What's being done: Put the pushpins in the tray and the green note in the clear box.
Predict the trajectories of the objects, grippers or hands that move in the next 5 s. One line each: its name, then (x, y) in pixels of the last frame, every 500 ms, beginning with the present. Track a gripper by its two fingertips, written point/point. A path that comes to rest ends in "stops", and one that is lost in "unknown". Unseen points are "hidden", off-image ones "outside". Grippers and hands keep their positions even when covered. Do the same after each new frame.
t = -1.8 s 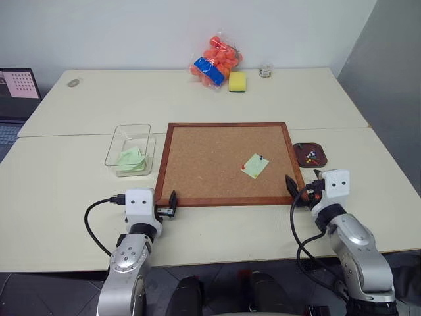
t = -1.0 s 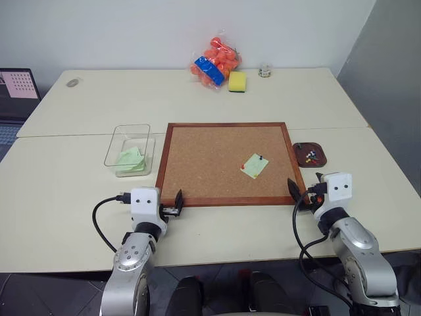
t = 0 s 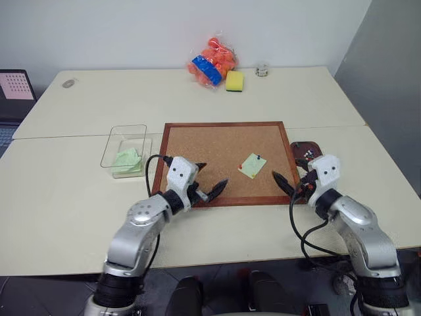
left gripper: (207, 163)/(228, 179) (205, 171)/(222, 190) (205, 166)/(222, 186) (201, 166)/(209, 174) (205, 168)/(208, 172) (208, 170)/(209, 172) stops
right gripper: (272, 171)/(295, 160) (254, 168)/(273, 154) (248, 159)/(267, 146) (248, 157)/(266, 144) (253, 161)/(272, 147) (253, 162)/(272, 149) (250, 162)/(268, 151) (252, 159)/(263, 153) (257, 156)/(260, 154) (260, 150)/(261, 148) (271, 147)/(272, 145)

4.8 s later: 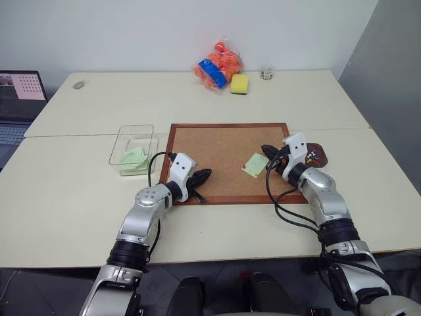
right gripper: (261, 147)/(262, 145) (285, 147)/(287, 145) (309, 147)/(311, 146) (304, 148)/(314, 145) (301, 147)/(323, 143) (300, 147)/(328, 142) (294, 147)/(320, 141) (272, 156)/(293, 143) (253, 178)/(267, 162) (253, 177)/(260, 168) (256, 172)/(259, 168)

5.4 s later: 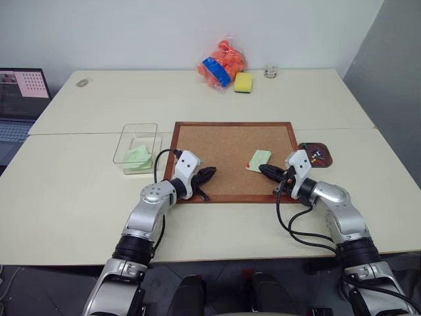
yellow pushpin: (261, 170) hidden hidden hidden hidden (307, 149) stops
right gripper: (259, 168)/(260, 165) (264, 161)/(265, 159) (292, 144)/(294, 142) (302, 147)/(305, 145) (301, 147)/(322, 142) (281, 149)/(303, 139) (244, 169)/(261, 153) (241, 166)/(253, 156) (242, 165)/(248, 159) (242, 162)/(243, 160) (243, 160)/(245, 158)

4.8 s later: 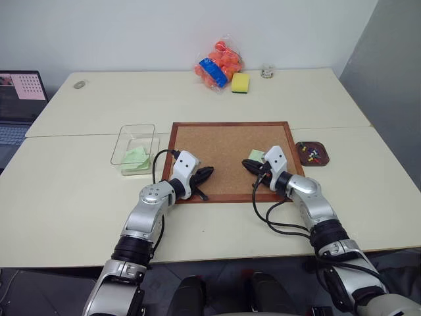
green note: (255, 161) (259, 157) (262, 155) (262, 158) (262, 160) (253, 164) (249, 165) (248, 165) (245, 164) (243, 161) (242, 159)
left gripper: (213, 167)/(214, 169) (214, 167)/(215, 169) (218, 166)/(220, 168) (231, 162)/(233, 165) (245, 156)/(245, 157) (250, 160)/(251, 162) (250, 163)/(251, 165) (246, 165)/(247, 167) (243, 164)/(244, 166) (242, 162)/(243, 164) (241, 161)/(242, 163)
right gripper: (241, 162)/(243, 160) (246, 157)/(248, 155) (248, 156)/(250, 154) (248, 163)/(249, 161) (249, 171)/(250, 169) (241, 178)/(242, 176) (238, 180)/(240, 178) (239, 179)/(240, 177) (238, 177)/(240, 174) (239, 169)/(240, 167) (240, 162)/(241, 159)

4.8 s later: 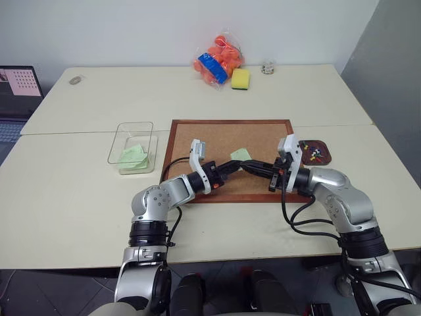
green note: (242, 160) (243, 158) (243, 156) (245, 156) (254, 162) (260, 164) (261, 164) (235, 149) (192, 125) (120, 129) (132, 143)
left gripper: (241, 161)/(242, 163) (242, 160)/(242, 162) (242, 158)/(243, 160) (243, 158)/(244, 160) (249, 163)/(251, 165) (254, 164)/(256, 167) (256, 164)/(258, 167) (230, 150)/(232, 152) (187, 128)/(189, 129) (120, 134)/(122, 134) (112, 140)/(134, 136)
right gripper: (239, 165)/(241, 162) (240, 158)/(241, 156) (241, 151)/(242, 149) (251, 144)/(252, 142) (299, 135)/(300, 133) (315, 135)/(317, 134) (307, 138)/(323, 137) (286, 140)/(308, 134) (255, 147)/(276, 130) (236, 152)/(254, 132) (236, 154)/(253, 134)

